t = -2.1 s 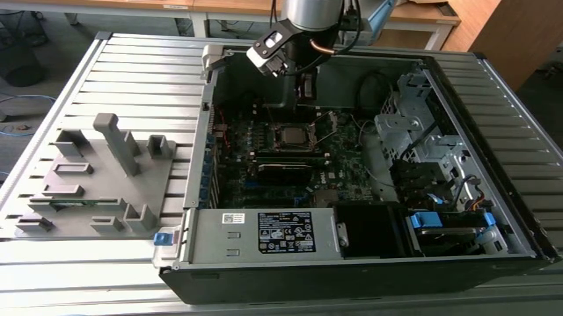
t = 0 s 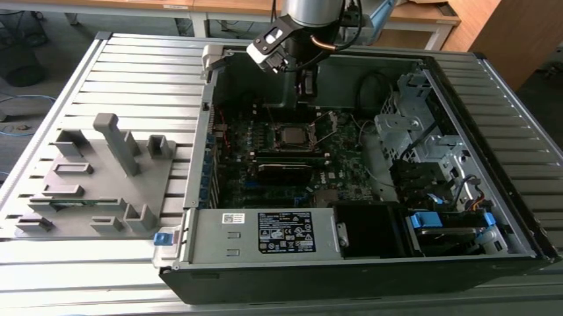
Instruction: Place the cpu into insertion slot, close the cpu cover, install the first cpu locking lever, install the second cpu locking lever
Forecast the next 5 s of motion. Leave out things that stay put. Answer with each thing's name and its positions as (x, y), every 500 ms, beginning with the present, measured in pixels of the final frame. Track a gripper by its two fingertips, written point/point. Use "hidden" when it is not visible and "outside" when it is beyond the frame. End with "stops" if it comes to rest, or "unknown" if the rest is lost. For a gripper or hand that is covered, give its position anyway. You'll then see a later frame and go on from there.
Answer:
gripper: (303, 110)/(302, 110) (303, 110)/(303, 110) (307, 110)/(307, 110) (308, 110)/(308, 110) (309, 110)/(309, 110) (310, 110)/(310, 110) (313, 110)/(313, 110) (317, 110)/(317, 110) (319, 110)/(319, 110) (322, 110)/(322, 110) (325, 110)/(325, 110)

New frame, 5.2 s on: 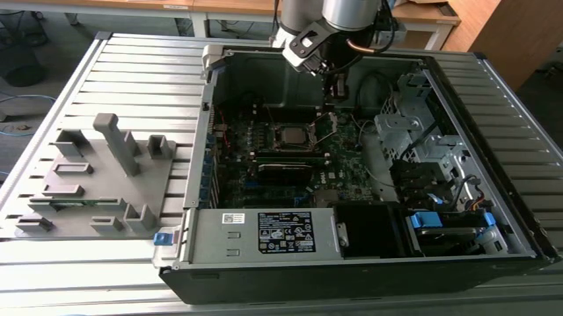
gripper: (327, 110)/(327, 110) (330, 110)/(330, 110) (334, 110)/(334, 110) (338, 110)/(338, 110) (340, 110)/(340, 110) stops

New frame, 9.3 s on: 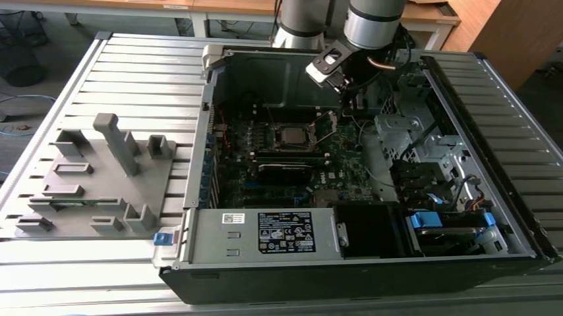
metal CPU socket cover: (323, 127) (323, 127) (322, 127) (322, 127) (322, 126) (321, 125) (319, 125) (316, 125) (312, 125) (308, 125) (303, 128)
gripper: (344, 120)/(344, 120) (344, 120)/(344, 120) (343, 120)/(343, 120) (342, 120)/(342, 120) (342, 120)/(342, 120) (340, 120)/(340, 120) (338, 120)/(338, 120) (333, 120)/(333, 120) (328, 120)/(328, 120) (323, 120)/(323, 120) (320, 120)/(320, 120)

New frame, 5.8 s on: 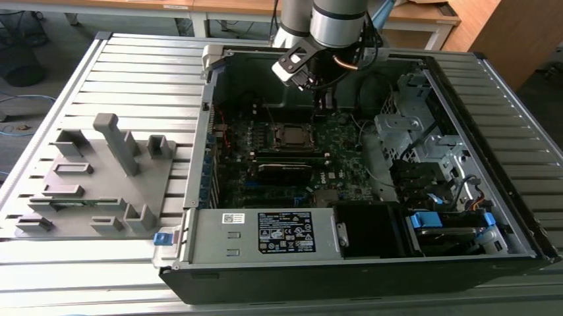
gripper: (319, 120)/(319, 120) (319, 120)/(319, 120) (319, 120)/(319, 120) (318, 120)/(318, 120) (317, 121)/(317, 120) (316, 121)/(316, 121) (315, 121)/(315, 120) (314, 121)/(314, 121) (312, 122)/(312, 122) (309, 122)/(309, 122) (306, 123)/(306, 123)

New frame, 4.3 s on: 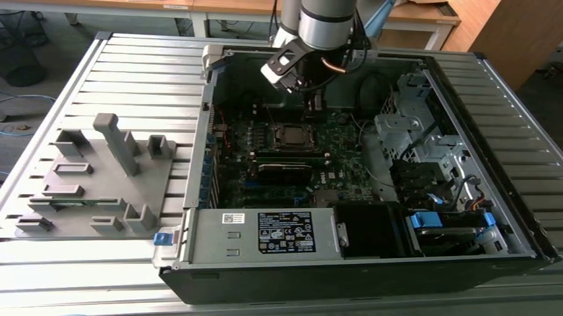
gripper: (310, 122)/(310, 122) (307, 123)/(307, 122) (305, 124)/(305, 123) (302, 125)/(302, 125) stops

